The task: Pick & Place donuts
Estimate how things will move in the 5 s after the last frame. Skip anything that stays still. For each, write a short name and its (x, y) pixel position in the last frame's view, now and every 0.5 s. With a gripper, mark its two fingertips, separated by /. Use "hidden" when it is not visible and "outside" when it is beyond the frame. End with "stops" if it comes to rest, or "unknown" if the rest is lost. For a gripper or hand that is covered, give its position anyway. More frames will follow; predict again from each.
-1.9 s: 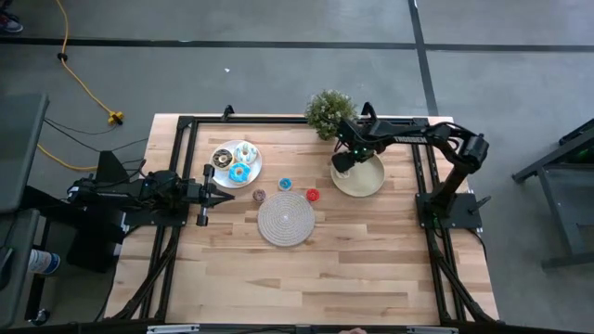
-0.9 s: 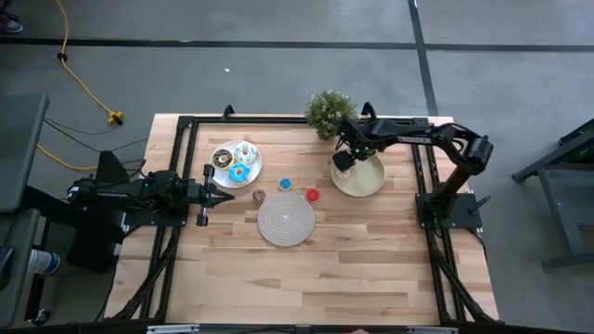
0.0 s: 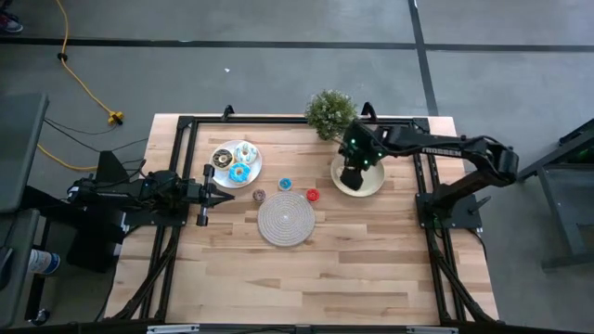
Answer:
robot's right gripper: (340, 178)/(345, 167) (336, 194)/(335, 180) (321, 200)/(320, 186) (314, 200)/(317, 185) (312, 201)/(318, 185) (311, 207)/(315, 191) stops

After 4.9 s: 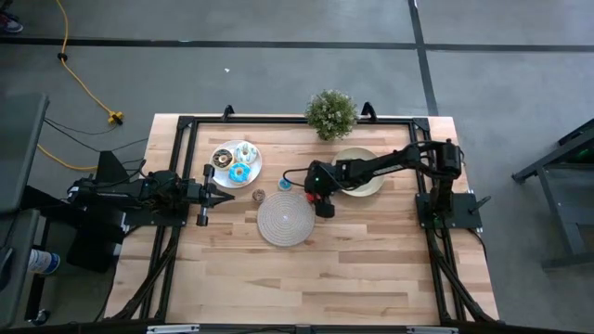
small red donut: (313, 196) (316, 193) (339, 186) hidden hidden hidden hidden hidden hidden hidden hidden
robot's right gripper: (311, 203)/(311, 191) (314, 200)/(315, 189) (335, 197)/(338, 187) (355, 186)/(363, 179) (363, 175)/(372, 170) (360, 167)/(369, 161) (360, 159)/(369, 154) (357, 161)/(368, 155) (356, 160)/(369, 153) (351, 179)/(360, 169) (344, 202)/(345, 187)

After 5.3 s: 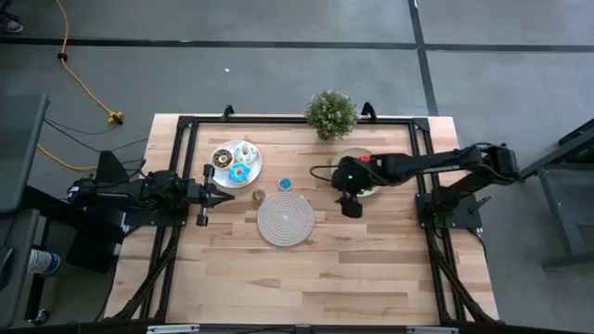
robot's right gripper: (335, 202)/(335, 186) (308, 200)/(307, 184) (286, 201)/(284, 185) (266, 202)/(265, 186) (261, 200)/(261, 185) (260, 200)/(263, 181) (257, 200)/(265, 181) (255, 201)/(263, 181) (255, 203)/(262, 184) stops

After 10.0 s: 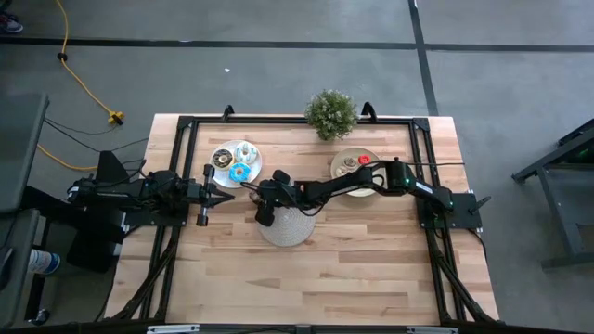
small brown donut: (255, 195) (256, 180) (266, 173) (291, 180) (328, 185) (351, 183) (355, 177) (353, 179) (353, 180) hidden hidden
robot's right gripper: (253, 202)/(257, 191) (253, 185)/(258, 173) (263, 179)/(269, 168) (289, 186)/(295, 176) (326, 194)/(332, 186) (347, 189)/(354, 182) (352, 183)/(361, 177) (346, 187)/(355, 180) (345, 186)/(356, 177) (343, 184)/(356, 175) (345, 175)/(358, 166)

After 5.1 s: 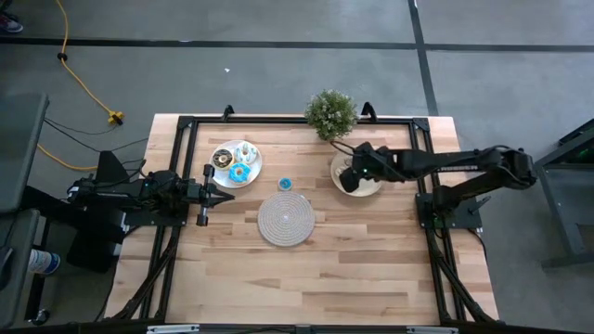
robot's right gripper: (344, 172)/(357, 162) (326, 175)/(333, 159) (310, 185)/(315, 167) (298, 187)/(303, 171) (294, 188)/(300, 172) (285, 190)/(294, 177) (281, 192)/(291, 178) (281, 188)/(294, 177) (280, 192)/(292, 182) (282, 190)/(295, 179) (284, 186)/(296, 175)

